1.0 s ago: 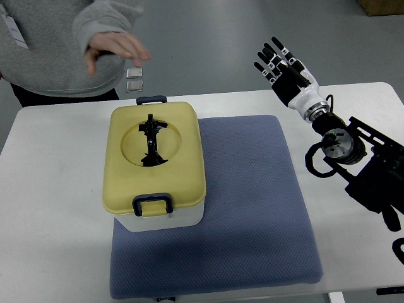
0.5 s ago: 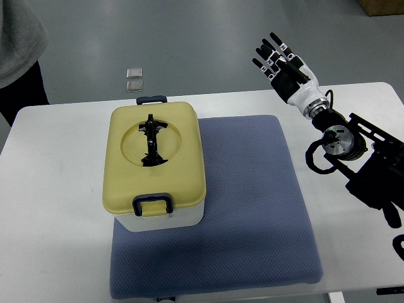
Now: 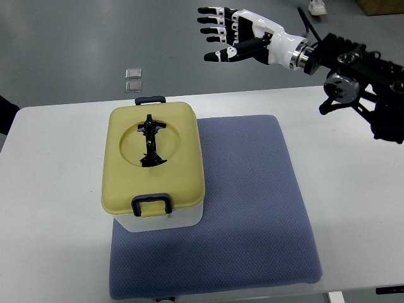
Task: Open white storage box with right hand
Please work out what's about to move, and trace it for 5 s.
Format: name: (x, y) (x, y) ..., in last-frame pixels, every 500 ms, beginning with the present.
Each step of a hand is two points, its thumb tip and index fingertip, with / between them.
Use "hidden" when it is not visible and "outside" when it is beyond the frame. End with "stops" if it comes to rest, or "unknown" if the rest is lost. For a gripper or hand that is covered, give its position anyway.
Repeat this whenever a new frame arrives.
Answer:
yellow lid with black handle: (154, 156) (154, 156) (154, 156) (154, 156) (154, 156) (154, 156) (142, 147) (168, 128) (212, 109) (272, 122) (287, 153)
white and black robot hand: (205, 57)/(207, 39) (195, 101)/(144, 65) (179, 117)/(117, 91) (176, 131)/(118, 108) (168, 139)/(119, 123) (159, 146)/(120, 138) (149, 126)/(127, 127) (177, 98)/(157, 99) (225, 78)/(206, 77) (289, 96)/(271, 94) (303, 131)/(288, 128)

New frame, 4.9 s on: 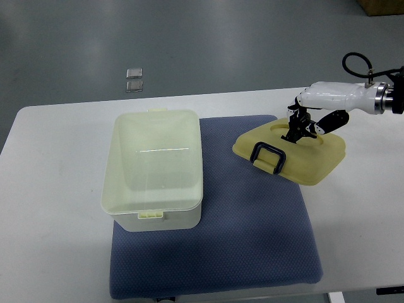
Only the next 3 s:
yellow lid with black handle: (290, 150) (275, 163) (259, 175) (255, 180) stops
white and black robot hand: (308, 128)/(292, 125) (284, 143)/(269, 141) (261, 158)/(245, 158) (261, 175)/(225, 143) (273, 136)/(245, 91) (279, 56)/(288, 52) (279, 58)/(274, 70)

